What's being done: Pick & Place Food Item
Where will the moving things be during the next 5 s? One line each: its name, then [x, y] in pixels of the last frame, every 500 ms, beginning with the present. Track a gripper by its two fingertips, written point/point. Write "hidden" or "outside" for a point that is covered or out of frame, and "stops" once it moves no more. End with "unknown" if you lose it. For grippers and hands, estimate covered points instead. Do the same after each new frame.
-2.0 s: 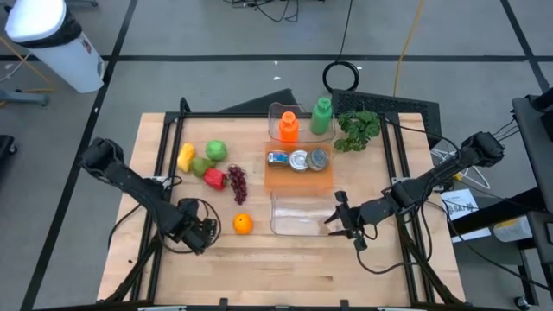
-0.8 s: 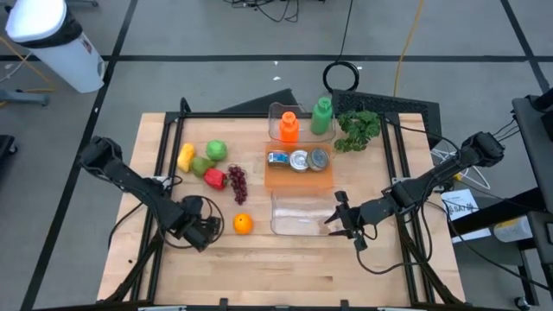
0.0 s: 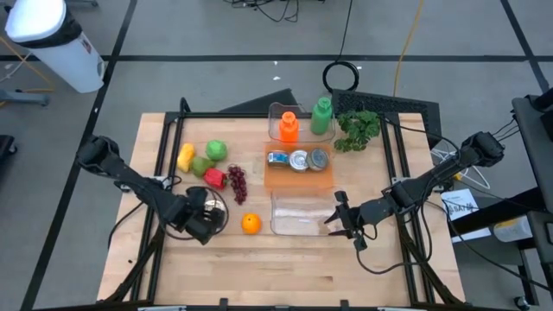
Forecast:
blue-labelled tin can: [213, 210] [213, 211] [232, 212] [232, 213] [227, 215] [223, 208] [222, 205] [222, 204] [223, 204] [254, 204] [284, 208]
robot's left gripper: [196, 209]/[214, 213] [185, 217]/[204, 218] [208, 214]/[224, 217] [205, 205]/[222, 208] [186, 215]/[205, 215] [183, 209]/[202, 210] [200, 207]/[218, 208] [211, 200]/[229, 201] [214, 203]/[225, 205] [243, 192]/[250, 199] [286, 202]/[286, 214]
robot's right gripper: [327, 233]/[324, 224] [327, 233]/[324, 224] [327, 233]/[324, 224] [327, 233]/[324, 224] [326, 231]/[323, 222] [326, 230]/[323, 221] [326, 230]/[323, 220] [325, 230]/[322, 221] [325, 230]/[322, 221] [316, 217]/[316, 207] [304, 222]/[300, 203]

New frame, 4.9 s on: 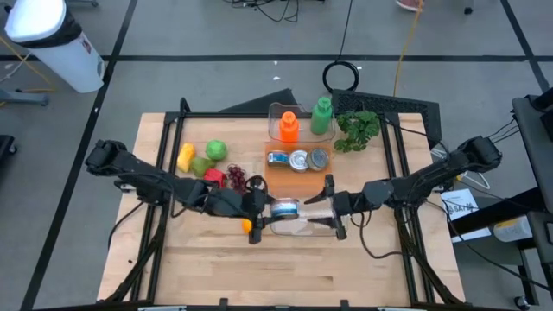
blue-labelled tin can: [284, 209] [285, 204] [285, 205] [285, 204] [287, 204] [288, 199] [300, 162] [300, 174] [295, 177] stops
robot's left gripper: [285, 204]/[285, 216] [286, 200]/[287, 211] [285, 202]/[286, 213] [285, 202]/[286, 213] [287, 200]/[287, 211] [282, 191]/[283, 212] [270, 177]/[274, 202] [271, 174]/[278, 197] [264, 184]/[270, 206] [247, 209]/[254, 230] [247, 214]/[254, 231]
robot's right gripper: [306, 219]/[303, 204] [296, 215]/[293, 193] [295, 213]/[293, 191] [294, 210]/[293, 189] [294, 212]/[293, 198] [295, 211]/[293, 198] [304, 168]/[307, 158] [303, 175]/[305, 157] [301, 178]/[305, 157] [303, 188]/[306, 165] [303, 188]/[306, 165]

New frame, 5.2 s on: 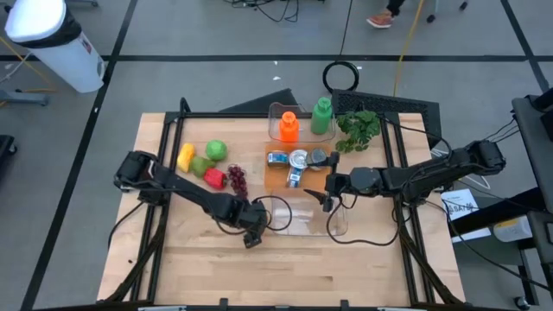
orange fruit: hidden hidden [276, 199] [285, 206] [294, 209] [314, 208] [315, 210] [313, 208] stops
red bell pepper: [215, 179] [215, 179] [215, 179] [215, 179] [215, 179] hidden hidden hidden hidden [238, 174] [250, 176]
clear plastic container: [308, 213] [308, 213] [308, 213] [305, 213] [293, 213] stops
robot's left gripper: [251, 214]/[257, 231] [256, 207]/[260, 223] [276, 193]/[279, 209] [281, 198]/[284, 215] [281, 196]/[285, 216] [259, 183]/[266, 203] [223, 175]/[239, 188] [210, 169]/[218, 188] [209, 169]/[212, 188] [218, 173]/[223, 186] [254, 171]/[259, 187]

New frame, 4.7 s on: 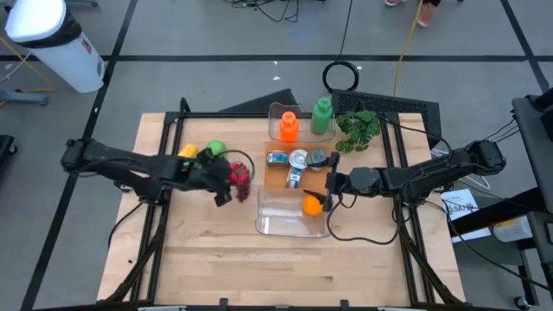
red bell pepper: [238, 174] [258, 178] [279, 183] [288, 194] [293, 206] [290, 210] [284, 212] [279, 214] stops
robot's left gripper: [228, 168]/[234, 181] [270, 176]/[274, 192] [279, 175]/[283, 191] [280, 176]/[284, 192] [268, 170]/[272, 192] [270, 172]/[275, 193] [269, 173]/[274, 194] [233, 163]/[245, 177] [216, 151]/[228, 162] [207, 141]/[222, 147] [208, 144]/[223, 148]
robot's right gripper: [302, 188]/[307, 166] [291, 194]/[295, 172] [283, 199]/[285, 176] [283, 192]/[286, 176] [293, 215]/[294, 199] [295, 219]/[295, 203] [295, 219]/[295, 199] [303, 218]/[302, 197] stops

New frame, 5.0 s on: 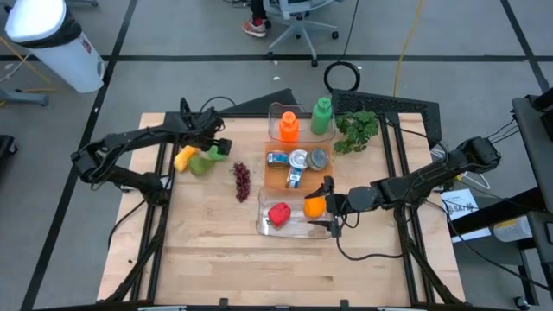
round green cabbage: [216, 151] [213, 151] [234, 146] [264, 194] [275, 203] [281, 201] [289, 202] [297, 204] [302, 206] stops
robot's left gripper: [208, 144]/[223, 148] [208, 150]/[223, 155] [230, 144]/[238, 151] [265, 191]/[259, 206] [284, 195]/[281, 210] [284, 192]/[281, 208] [276, 191]/[268, 211] [277, 186]/[272, 206] [276, 187]/[272, 208] [272, 180]/[273, 199] [244, 175]/[255, 187]
robot's right gripper: [307, 221]/[304, 199] [307, 221]/[304, 199] [307, 221]/[304, 199] [303, 216]/[302, 194] [289, 216]/[289, 194] [285, 208]/[286, 190] [294, 221]/[292, 203] [304, 215]/[301, 200] [303, 216]/[300, 199] [301, 214]/[302, 197] [314, 212]/[321, 191]

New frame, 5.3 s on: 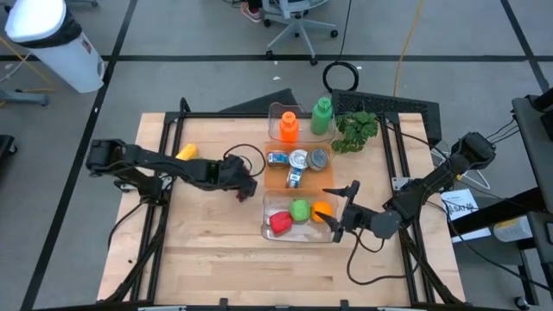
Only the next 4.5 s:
bunch of purple grapes: [242, 182] [242, 182] [236, 181] [246, 182] [269, 195] [273, 199] stops
robot's left gripper: [238, 175]/[253, 182] [231, 179]/[246, 185] [233, 179]/[238, 183] [253, 174]/[253, 174] [279, 200]/[279, 200] [282, 212]/[282, 212] [282, 210]/[282, 210] [282, 210]/[282, 210] [282, 209]/[282, 211] [282, 202]/[281, 214]
robot's right gripper: [315, 211]/[322, 191] [315, 211]/[322, 191] [315, 211]/[322, 191] [314, 206]/[321, 186] [299, 207]/[303, 188] [286, 212]/[284, 192] [276, 207]/[275, 189] [273, 204]/[272, 185] [272, 197]/[272, 192] [274, 198]/[274, 198]

